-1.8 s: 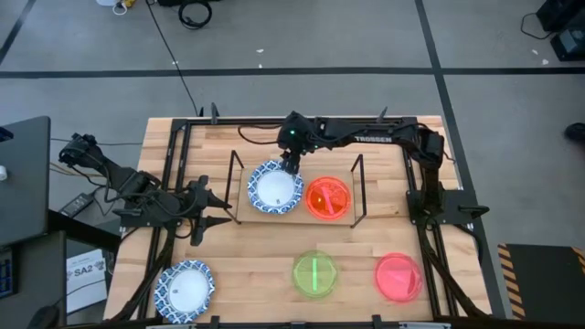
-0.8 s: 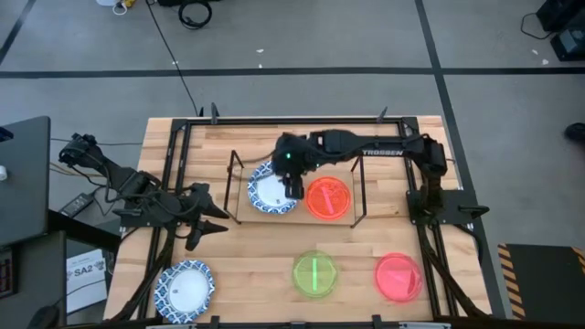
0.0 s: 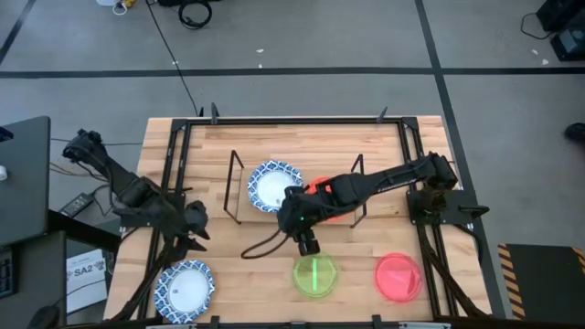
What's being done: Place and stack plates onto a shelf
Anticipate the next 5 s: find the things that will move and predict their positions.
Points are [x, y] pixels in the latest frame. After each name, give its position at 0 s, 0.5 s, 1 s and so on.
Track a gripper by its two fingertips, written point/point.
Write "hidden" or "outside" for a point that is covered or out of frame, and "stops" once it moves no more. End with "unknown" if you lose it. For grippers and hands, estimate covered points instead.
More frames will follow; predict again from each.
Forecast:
blue patterned paper plate: [185, 292] [185, 292] [185, 292] [185, 292] [184, 292] [184, 293] [186, 297] [204, 303] [230, 287] [261, 231] [269, 194]
robot's left gripper: [209, 240]/[206, 251] [201, 246]/[198, 258] [197, 253]/[193, 265] [200, 259]/[196, 270] [200, 263]/[198, 270] [198, 266]/[197, 269] [196, 274]/[196, 274] [213, 279]/[213, 280] [237, 259]/[237, 259] [259, 206]/[259, 206] [259, 158]/[259, 158]
robot's right gripper: [287, 235]/[284, 222] [288, 240]/[285, 227] [287, 240]/[285, 226] [287, 240]/[285, 226] [287, 240]/[285, 226] [295, 244]/[292, 231] [303, 253]/[299, 239] [312, 256]/[308, 242] [322, 254]/[317, 241] [330, 244]/[327, 230] [333, 243]/[330, 229]

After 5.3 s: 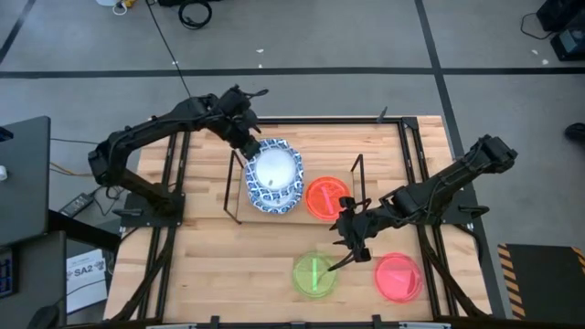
blue patterned paper plate: [274, 171] [274, 178] [275, 184] stops
robot's left gripper: [260, 152]/[260, 152] [264, 165]/[264, 165] [262, 167]/[262, 167] [262, 167]/[264, 168] [258, 160]/[263, 166] [256, 157]/[261, 162] [254, 156]/[258, 164] [255, 179]/[256, 190] [264, 219]/[262, 230] stops
robot's right gripper: [333, 243]/[330, 230] [333, 243]/[330, 230] [332, 244]/[329, 231] [332, 244]/[329, 231] [332, 244]/[329, 231] [328, 245]/[326, 232] [325, 246]/[323, 232] [326, 250]/[324, 237] [338, 254]/[340, 243] [345, 257]/[350, 248] [350, 257]/[357, 250]

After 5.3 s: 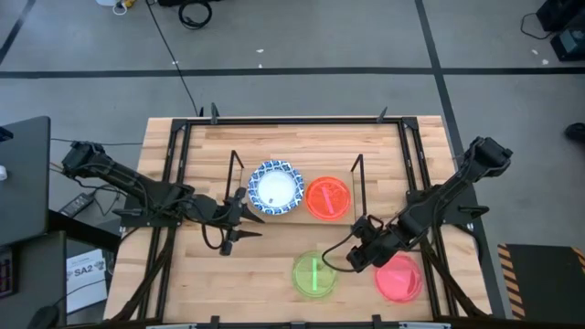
green translucent plate: [314, 274] [314, 274] [314, 274] [314, 274] [314, 276] [315, 277] [316, 280] [316, 282] [313, 274] [310, 248] [318, 218]
robot's right gripper: [347, 259]/[354, 253] [336, 272]/[343, 266] [332, 270]/[338, 265] [330, 269]/[336, 265] [333, 267]/[335, 265] [333, 267]/[334, 266] [333, 267]/[333, 267] [331, 271]/[331, 270] [329, 258]/[330, 258] [324, 225]/[324, 225] [326, 197]/[326, 197]

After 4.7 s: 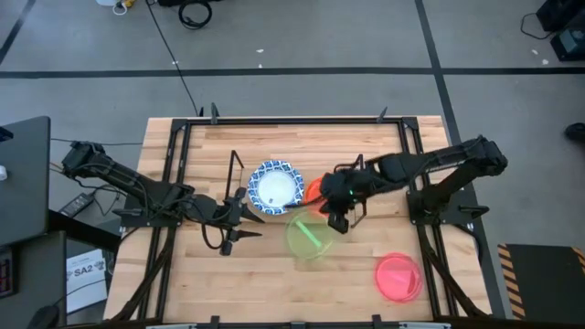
green translucent plate: [309, 235] [324, 207] [327, 198] [329, 191] [328, 193] [328, 195] stops
robot's right gripper: [321, 213]/[321, 212] [330, 186]/[330, 186] [333, 169]/[333, 169] [335, 171]/[335, 170] [334, 171]/[334, 171] [332, 176]/[332, 175] [332, 176]/[332, 175] [332, 179]/[332, 172] [332, 180]/[332, 171] [322, 174]/[322, 165] [325, 175]/[324, 165]

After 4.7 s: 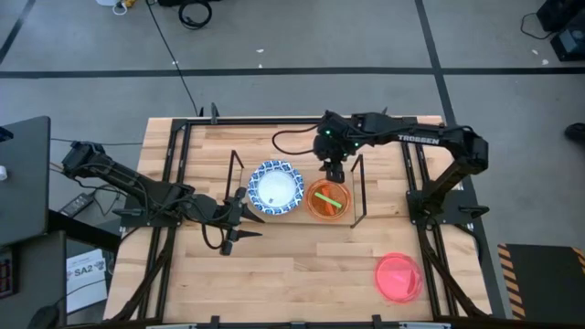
robot's right gripper: [320, 171]/[320, 161] [330, 186]/[329, 175] [360, 227]/[358, 215] [378, 253]/[377, 239] [386, 262]/[387, 248] [394, 259]/[394, 247] [386, 258]/[384, 246] [388, 256]/[386, 245] [391, 259]/[389, 248] [391, 260]/[388, 250] [392, 262]/[391, 255]

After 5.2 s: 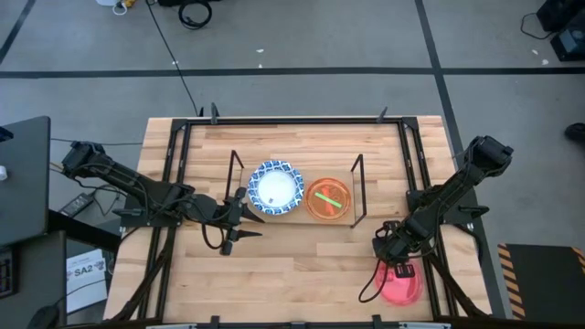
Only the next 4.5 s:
pink translucent plate: [399, 281] [396, 284] [385, 292] [367, 295] [337, 291] [320, 285] [319, 247] [322, 202] [326, 194] [329, 194]
robot's right gripper: [392, 260]/[391, 256] [390, 260]/[390, 259] [384, 266]/[383, 266] [367, 269]/[367, 269] [342, 265]/[342, 265] [322, 256]/[322, 256] [316, 227]/[316, 227] [324, 180]/[324, 180] [330, 170]/[330, 170] [331, 175]/[331, 175]

